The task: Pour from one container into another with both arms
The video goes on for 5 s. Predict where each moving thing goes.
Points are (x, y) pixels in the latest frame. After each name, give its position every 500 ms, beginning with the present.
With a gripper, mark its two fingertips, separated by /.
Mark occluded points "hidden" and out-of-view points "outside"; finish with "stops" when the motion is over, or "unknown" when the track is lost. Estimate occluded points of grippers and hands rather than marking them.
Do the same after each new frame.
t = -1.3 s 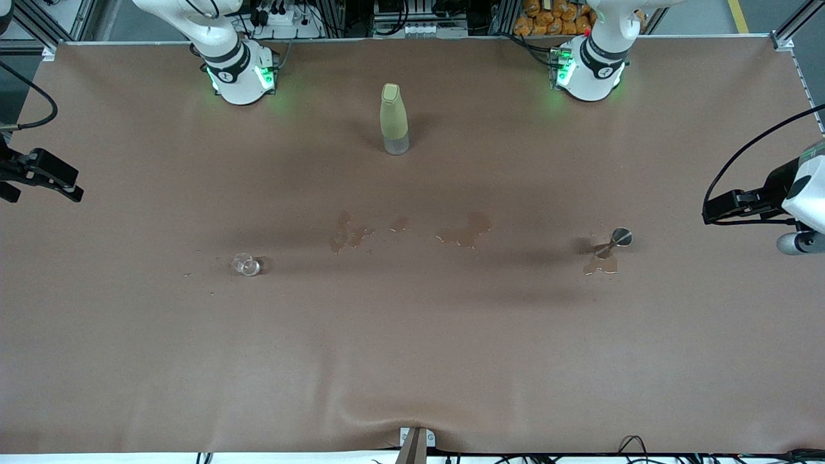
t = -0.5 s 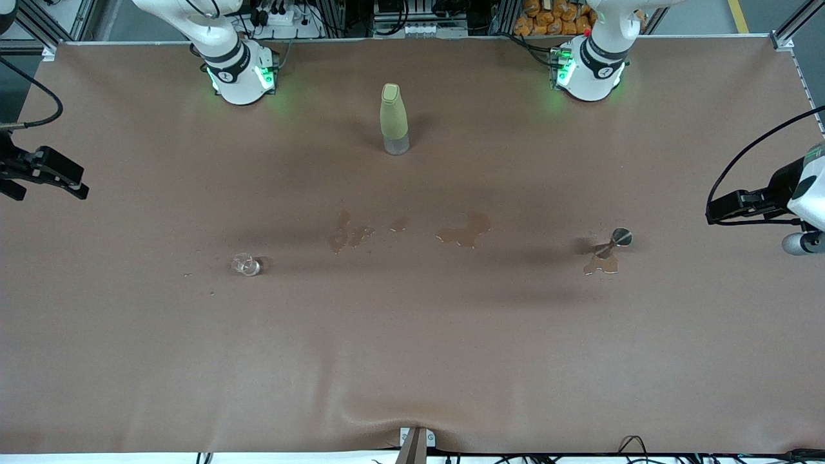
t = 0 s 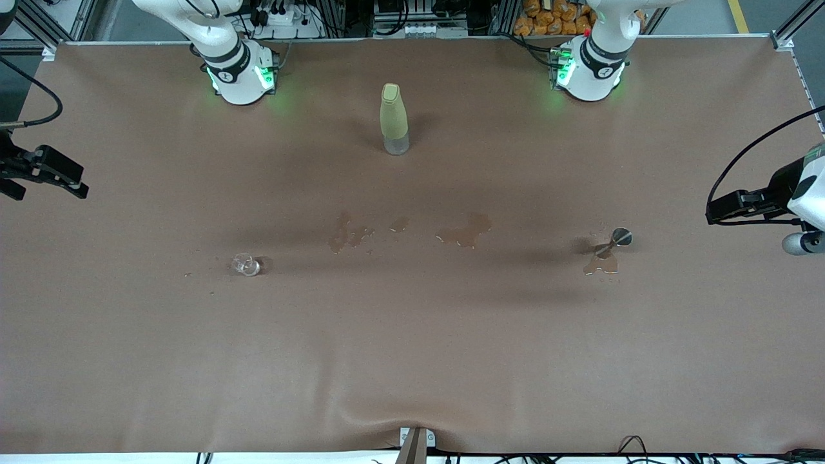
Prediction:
robot's right gripper: (25, 196)/(84, 194) (18, 187)/(79, 183) (7, 175)/(70, 166) outside/(51, 155) outside/(47, 153) outside/(47, 153) outside/(47, 153) outside/(47, 153) outside/(55, 158) outside/(54, 149) outside/(9, 121)

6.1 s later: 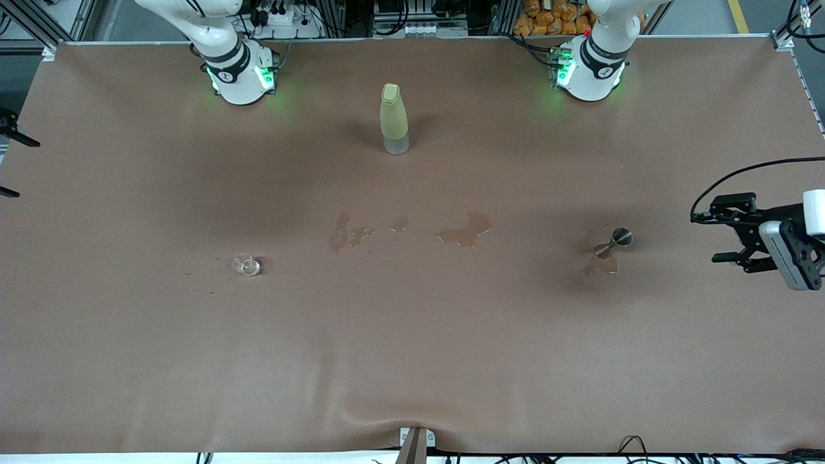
robot's left gripper: (692, 221)/(712, 257) (680, 218)/(686, 259) (669, 219)/(671, 257) (646, 223)/(646, 259) (635, 227)/(635, 262) (621, 231)/(621, 265) (609, 233)/(610, 266) (607, 232)/(607, 266) (605, 235)/(605, 262) (603, 243)/(603, 257) (604, 250)/(604, 258)
robot's right gripper: (18, 195)/(37, 148) (76, 219)/(90, 177) (122, 234)/(132, 195) (158, 251)/(166, 216) (182, 259)/(190, 227) (196, 264)/(205, 232) (209, 269)/(219, 238) (220, 273)/(231, 242) (234, 276)/(245, 246) (240, 279)/(252, 249) (247, 281)/(259, 251)

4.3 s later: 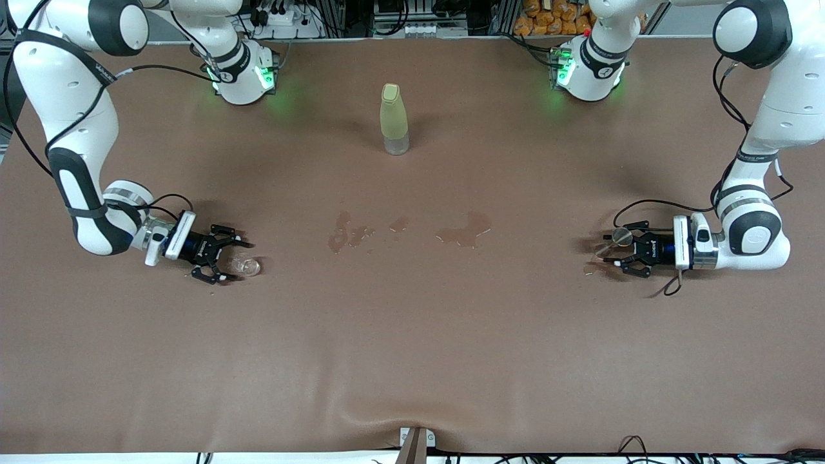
small clear glass: (246, 266) (246, 266) (246, 266) (246, 266) (246, 264) (246, 260) (241, 262) (227, 256) (215, 231) (212, 205) (236, 192)
metal jigger: (614, 242) (614, 249) (614, 256) (612, 260) (606, 263) (607, 264) (602, 264) (581, 265) (523, 265) (458, 256) (404, 238)
robot's left gripper: (604, 238)/(604, 260) (603, 248)/(603, 256) (603, 256)/(604, 264) (601, 258)/(601, 266) (596, 262)/(596, 270) (597, 263)/(597, 271) (593, 262)/(593, 270) (571, 263)/(571, 271) (512, 265)/(512, 274) (445, 255)/(445, 264) (392, 237)/(391, 246)
robot's right gripper: (237, 278)/(249, 248) (246, 281)/(257, 250) (248, 281)/(260, 251) (254, 282)/(265, 251) (260, 278)/(268, 256) (265, 272)/(267, 265) (261, 277)/(263, 271) (250, 269)/(252, 263) (245, 243)/(247, 236) (234, 208)/(234, 200) (267, 190)/(266, 183)

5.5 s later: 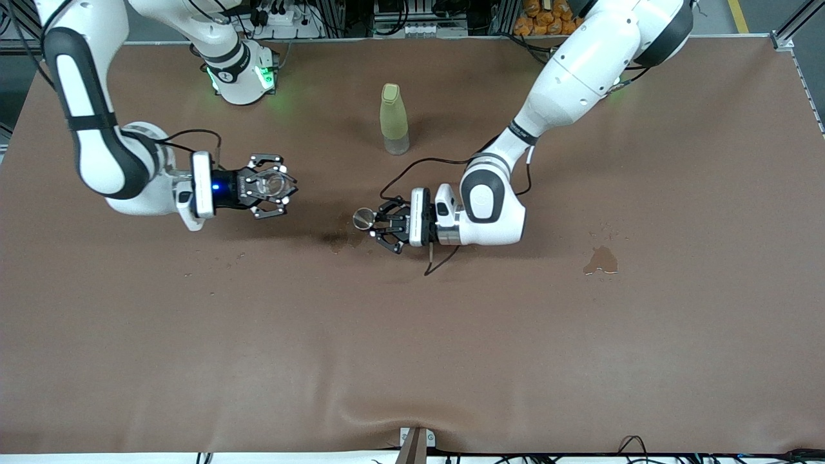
small clear glass: (273, 186) (302, 185) (325, 182) (341, 175) (353, 169) (357, 167) (361, 166) (362, 170) stops
metal jigger: (365, 222) (355, 214) (351, 211) (353, 213) (354, 215) stops
robot's left gripper: (362, 220)/(361, 229) (349, 210)/(348, 218) (349, 210)/(349, 218) (350, 212)/(350, 220) stops
robot's right gripper: (304, 188)/(304, 180) (339, 191)/(339, 184) (353, 188)/(353, 181) (374, 181)/(375, 174) (381, 174)/(381, 167) (388, 169)/(389, 162) (390, 173)/(391, 166) stops

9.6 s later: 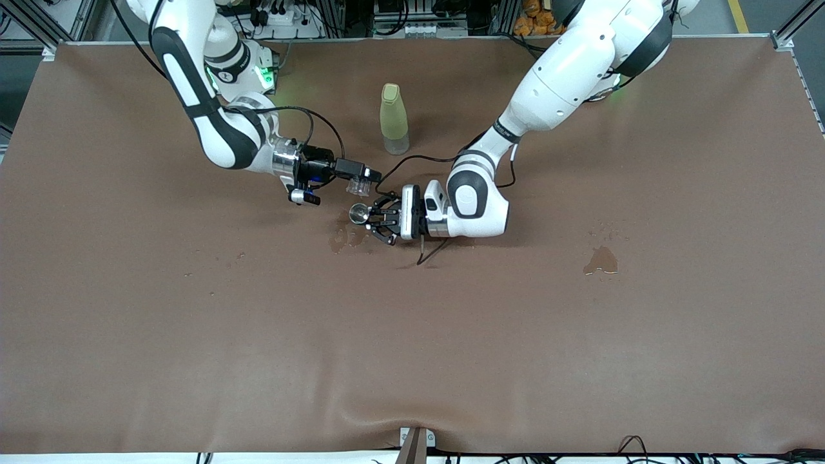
small clear glass: (360, 184) (353, 185) (304, 191) (246, 195) (187, 197) (193, 210) (207, 224) (220, 237) (227, 244) (232, 248) (233, 251)
metal jigger: (361, 215) (362, 216) (384, 225) (426, 231) (497, 230) (543, 227) (586, 225) (619, 224) stops
robot's left gripper: (357, 214)/(357, 222) (359, 215)/(358, 223) (372, 226)/(372, 234) (416, 232)/(416, 241) (488, 230)/(489, 238) (558, 220)/(558, 228) (597, 219)/(598, 227) (609, 225)/(610, 232) (610, 227)/(612, 235) (612, 219)/(618, 244) (627, 213)/(632, 245)
robot's right gripper: (389, 179)/(388, 177) (386, 180)/(386, 177) (332, 200)/(333, 194) (276, 197)/(276, 190) (215, 208)/(217, 201) (220, 224)/(222, 218) (236, 236)/(238, 230) (243, 247)/(245, 242) (249, 256)/(250, 251) (253, 259)/(255, 253) (253, 261)/(256, 253)

